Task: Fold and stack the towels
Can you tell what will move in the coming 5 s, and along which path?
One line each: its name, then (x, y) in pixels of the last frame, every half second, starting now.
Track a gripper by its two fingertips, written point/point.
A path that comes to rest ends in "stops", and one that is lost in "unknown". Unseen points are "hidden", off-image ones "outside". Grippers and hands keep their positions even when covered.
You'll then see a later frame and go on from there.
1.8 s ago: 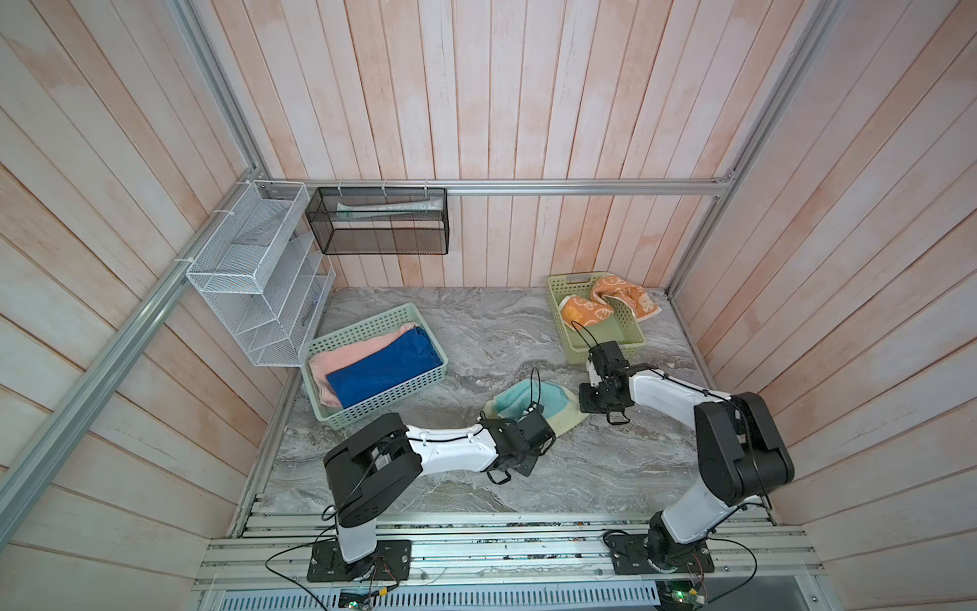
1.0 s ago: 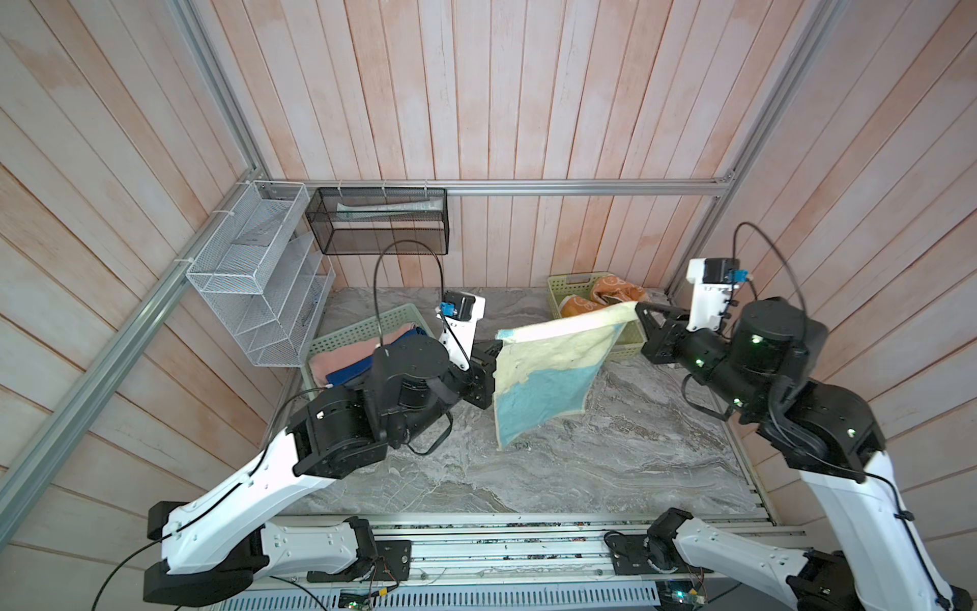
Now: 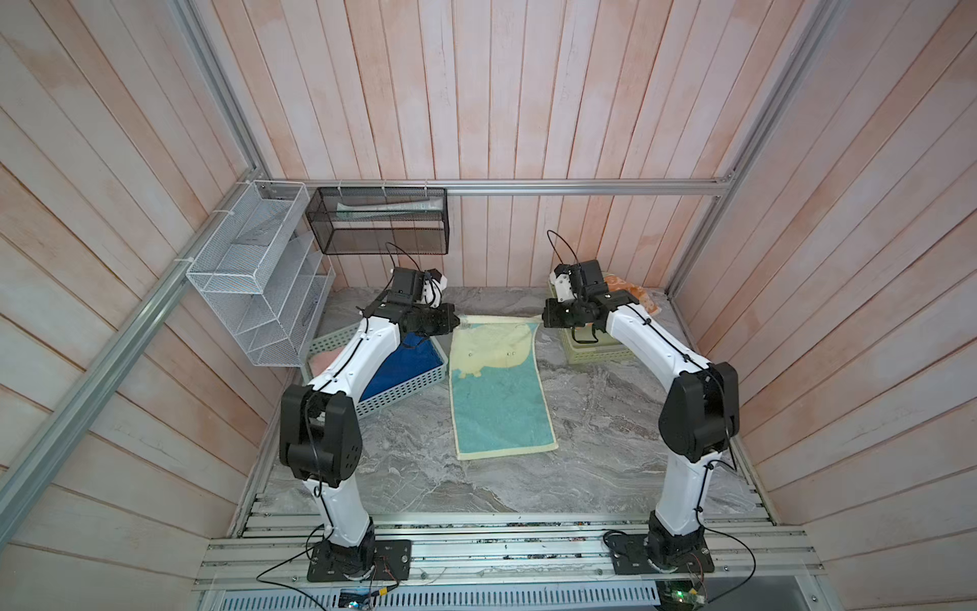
teal and yellow towel: (499, 390) (501, 399) (502, 409) (503, 412) (505, 414) (506, 417) (507, 426) (508, 430) stops
robot's left gripper: (457, 321)/(457, 321) (460, 364)/(460, 364) (461, 418)/(461, 418) (462, 415)/(462, 415) (464, 444)/(465, 444) (465, 426)/(465, 426) (464, 460)/(465, 460) (467, 446)/(468, 446) (466, 471)/(467, 471) (455, 470)/(466, 468) (454, 421)/(466, 417)
robot's right gripper: (543, 316)/(544, 316) (547, 354)/(548, 354) (547, 407)/(547, 407) (548, 399)/(549, 399) (550, 431)/(551, 431) (551, 415)/(552, 415) (556, 448)/(556, 448) (558, 436)/(558, 436) (561, 462)/(561, 462) (560, 456)/(571, 456) (548, 413)/(560, 413)

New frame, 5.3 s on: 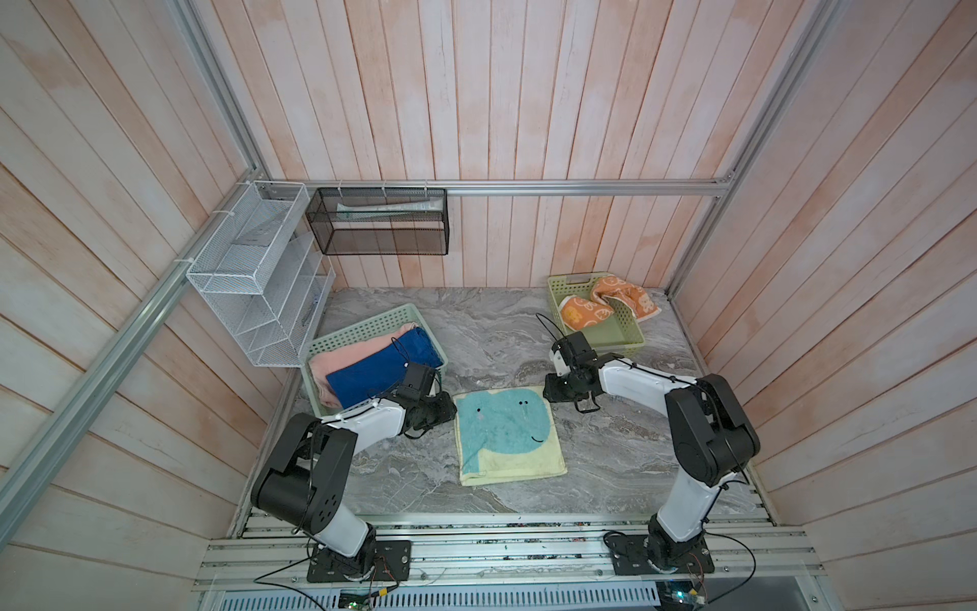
robot's left gripper: (443, 414)/(456, 409) (454, 399)/(463, 397) (460, 394)/(461, 394) (462, 375)/(463, 375) (462, 388)/(462, 388) (457, 422)/(464, 421) (450, 432)/(461, 429) (458, 433)/(469, 428) (465, 423)/(466, 423) (459, 434)/(459, 434) (446, 450)/(458, 444)
robot's right gripper: (543, 395)/(556, 394) (539, 390)/(549, 389) (541, 390)/(541, 390) (549, 369)/(549, 369) (554, 386)/(554, 386) (553, 419)/(560, 418) (554, 420)/(564, 420) (549, 417)/(553, 417) (549, 412)/(549, 412) (558, 425)/(559, 425) (559, 432)/(571, 433)

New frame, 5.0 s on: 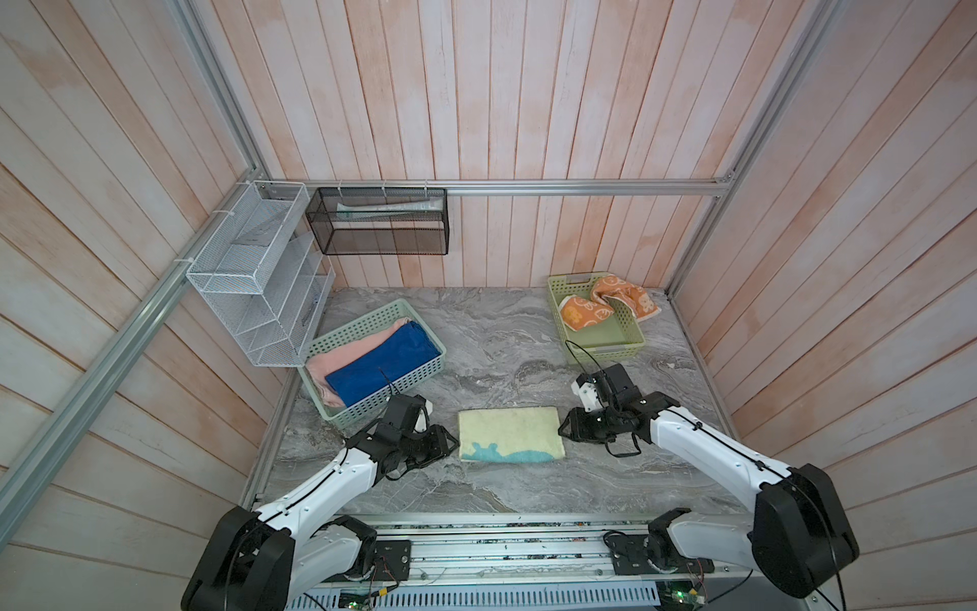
teal and yellow towel: (511, 435) (511, 435) (511, 435) (516, 434) (489, 384) (461, 335) (408, 319) (393, 341) (382, 357) stops
robot's left gripper: (446, 450)/(458, 444) (461, 444)/(472, 439) (451, 451)/(467, 443) (469, 444)/(478, 438) (477, 406)/(478, 405) (451, 316)/(451, 316) (379, 312)/(379, 312) (357, 353)/(357, 353) (337, 369)/(350, 361) (370, 344)/(382, 340) (480, 360)/(490, 359)
robot's right gripper: (559, 432)/(571, 433) (537, 439)/(545, 439) (539, 440)/(545, 440) (537, 434)/(544, 433) (560, 408)/(566, 408) (566, 406)/(572, 405) (565, 408)/(570, 408) (559, 407)/(564, 407) (563, 383)/(572, 382) (587, 332)/(602, 334) (607, 324)/(621, 328)

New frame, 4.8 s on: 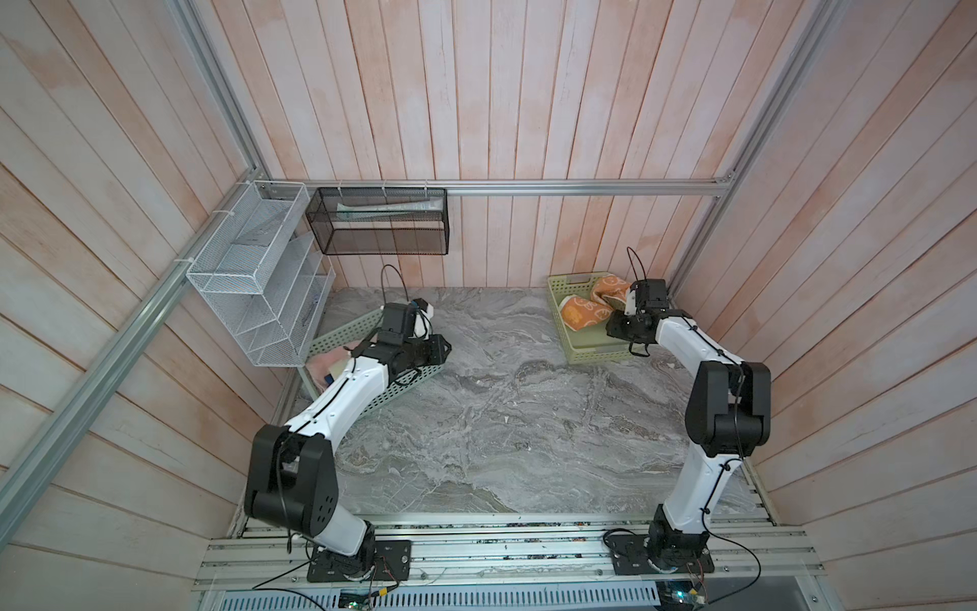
orange patterned towel: (609, 302) (609, 302) (608, 304) (595, 276) (531, 357) (518, 397) (514, 396) (511, 393) (512, 391) (509, 378) (513, 371)
robot's left gripper: (440, 350)/(451, 348) (509, 363)/(519, 363) (511, 366)/(520, 366) (506, 366)/(515, 365) (468, 355)/(479, 354) (476, 393)/(488, 392) (459, 402)/(473, 395) (462, 407)/(473, 395) (469, 390)/(475, 381) (465, 350)/(465, 349) (465, 297)/(466, 297)
robot's right gripper: (606, 326)/(620, 330) (595, 314)/(613, 320) (580, 312)/(585, 313) (594, 266)/(594, 266) (548, 312)/(561, 309) (544, 397)/(558, 397) (529, 445)/(546, 439) (522, 450)/(535, 443) (525, 446)/(525, 446) (542, 398)/(542, 397) (603, 321)/(603, 321)

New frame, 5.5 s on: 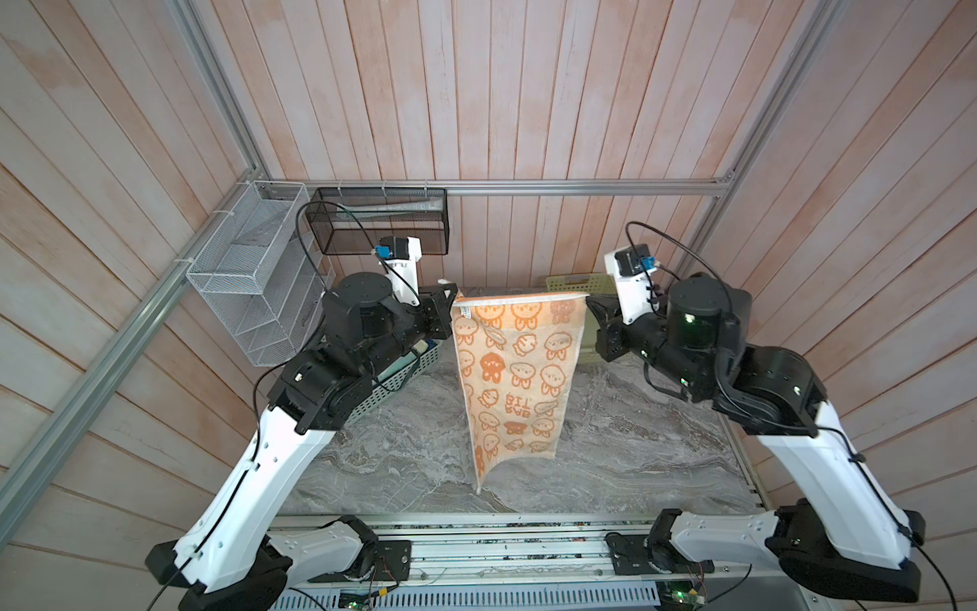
orange patterned towel: (516, 374) (491, 392) (487, 396) (487, 406) (494, 404) (495, 407) (495, 410) (498, 413) stops
robot's left gripper: (452, 287)/(453, 287) (464, 305)/(464, 305) (453, 346)/(453, 346) (451, 415)/(451, 415) (460, 397)/(460, 397) (456, 420)/(456, 420) (459, 411)/(459, 411) (461, 426)/(465, 425) (446, 437)/(457, 432) (453, 451)/(463, 444) (456, 448)/(461, 444)
robot's right gripper: (590, 298)/(590, 298) (552, 306)/(553, 306) (539, 351)/(539, 351) (527, 406)/(527, 406) (537, 390)/(537, 390) (540, 418)/(540, 418) (544, 402)/(545, 402) (553, 431)/(553, 431) stops

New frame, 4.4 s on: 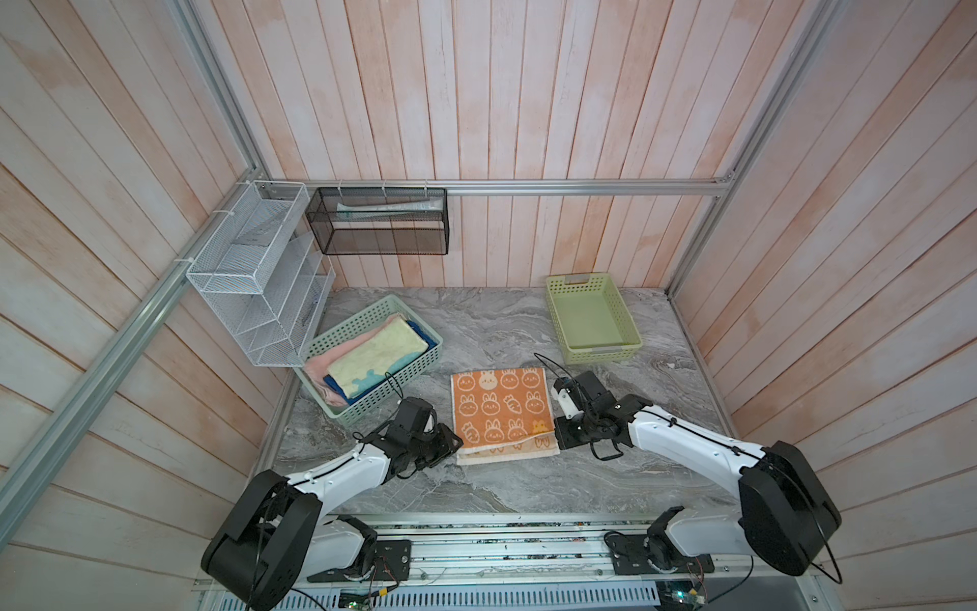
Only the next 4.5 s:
robot's left gripper: (452, 450)/(462, 443) (455, 449)/(463, 443) (460, 440)/(460, 440) (460, 431)/(461, 431) (448, 455)/(458, 449) (456, 404)/(469, 398) (452, 383)/(465, 377) (460, 381)/(465, 379) (466, 367)/(466, 367) (468, 379)/(468, 379)
robot's right gripper: (557, 435)/(557, 435) (557, 437)/(557, 437) (558, 437)/(558, 437) (560, 429)/(560, 428) (554, 450)/(568, 446) (547, 397)/(560, 395) (540, 382)/(552, 379) (537, 379)/(543, 377) (546, 375)/(546, 375) (553, 381)/(553, 381)

